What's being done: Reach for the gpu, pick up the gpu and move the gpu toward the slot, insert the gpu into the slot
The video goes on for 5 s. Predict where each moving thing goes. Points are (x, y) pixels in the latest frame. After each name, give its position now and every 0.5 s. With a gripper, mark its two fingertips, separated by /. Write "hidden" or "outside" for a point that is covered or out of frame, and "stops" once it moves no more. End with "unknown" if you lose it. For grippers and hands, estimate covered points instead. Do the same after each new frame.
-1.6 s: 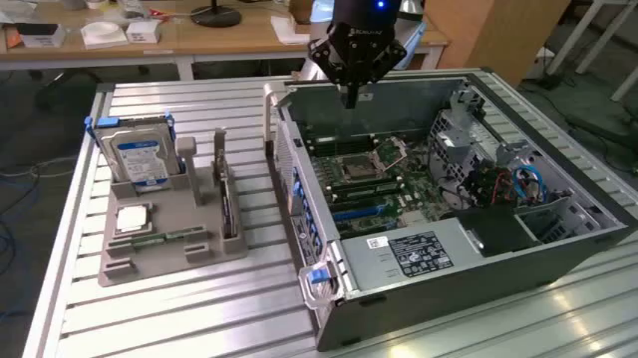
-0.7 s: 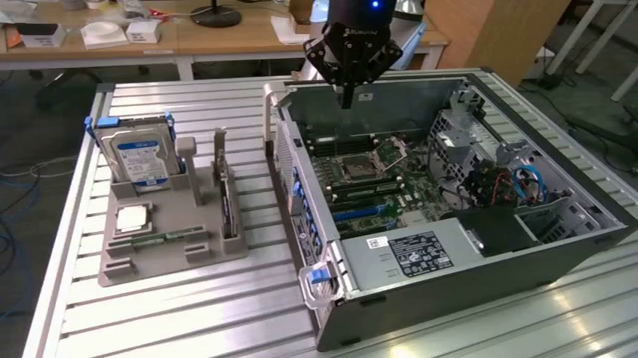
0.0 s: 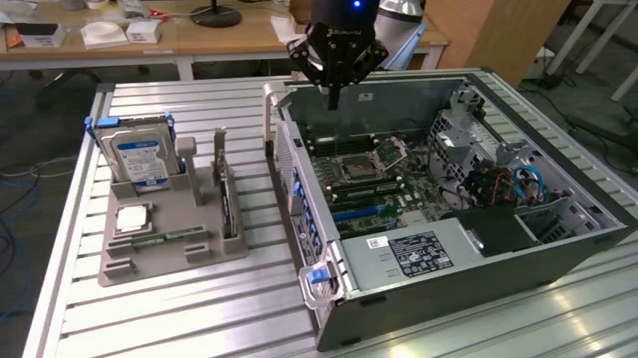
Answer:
gripper: (331, 108)/(330, 108) (321, 109)/(321, 109) (311, 110)/(311, 110) (301, 111)/(301, 111) (291, 112)/(291, 112) (279, 113)/(279, 113) (266, 114)/(266, 114) (252, 115)/(251, 115) (237, 117)/(237, 117) (222, 118)/(222, 118) (206, 120)/(206, 120)

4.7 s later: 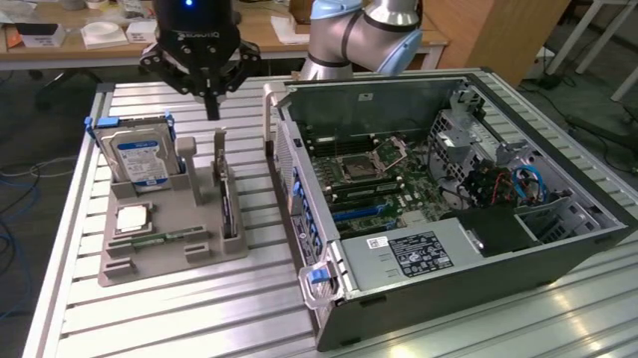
gripper: (215, 119)/(215, 119) (200, 121)/(200, 121) (195, 121)/(195, 121) (195, 121)/(195, 121) (195, 121)/(195, 121) (198, 121)/(192, 121) (205, 121)/(184, 122) (210, 122)/(179, 125) (210, 125)/(180, 128) (210, 129)/(180, 132) (210, 131)/(180, 135)

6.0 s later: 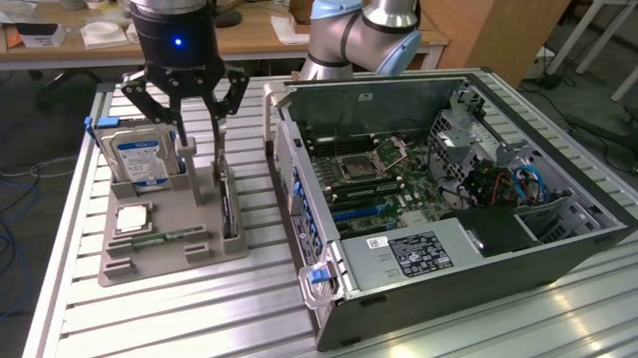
gripper: (215, 140)/(186, 144) (220, 144)/(192, 148) (225, 147)/(197, 151) (228, 151)/(201, 155) (229, 157)/(202, 161) (229, 161)/(203, 166) (230, 166)/(204, 170) (230, 169)/(204, 173) (231, 173)/(205, 177) (231, 177)/(206, 182) (232, 182)/(207, 186)

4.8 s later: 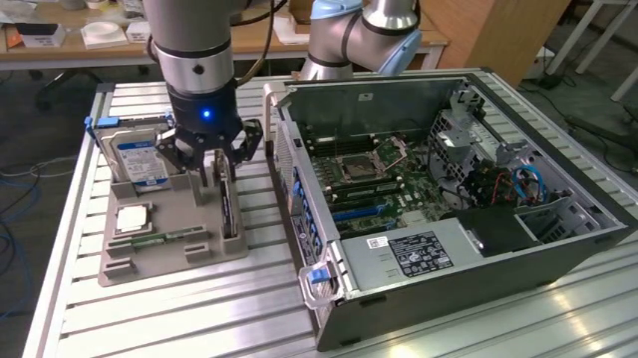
gripper: (232, 180)/(206, 184) (232, 184)/(207, 188) (233, 188)/(208, 192) (233, 191)/(208, 194) (235, 193)/(211, 195) (237, 195)/(212, 197) (237, 198)/(213, 201) stops

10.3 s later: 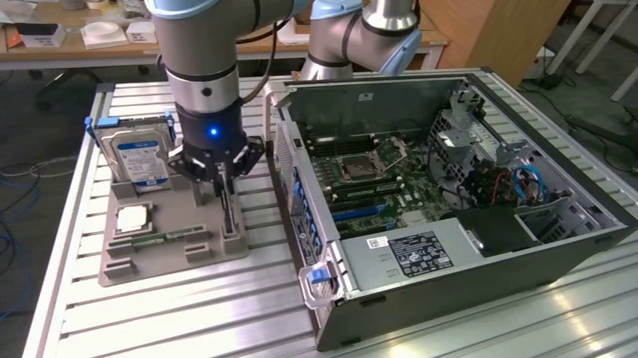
graphics card: (223, 183) (222, 178) (222, 172) (220, 167) (220, 164) (220, 160) (219, 156) (219, 151) (218, 147) (217, 142) (216, 137)
gripper: (229, 193)/(219, 194) (229, 188)/(218, 190) (228, 183)/(217, 185) (228, 180)/(217, 182) (227, 176)/(216, 178) (227, 173)/(216, 175) (226, 171)/(215, 173) (226, 168)/(215, 170) (226, 165)/(214, 166) (225, 160)/(214, 162) (225, 156)/(213, 157)

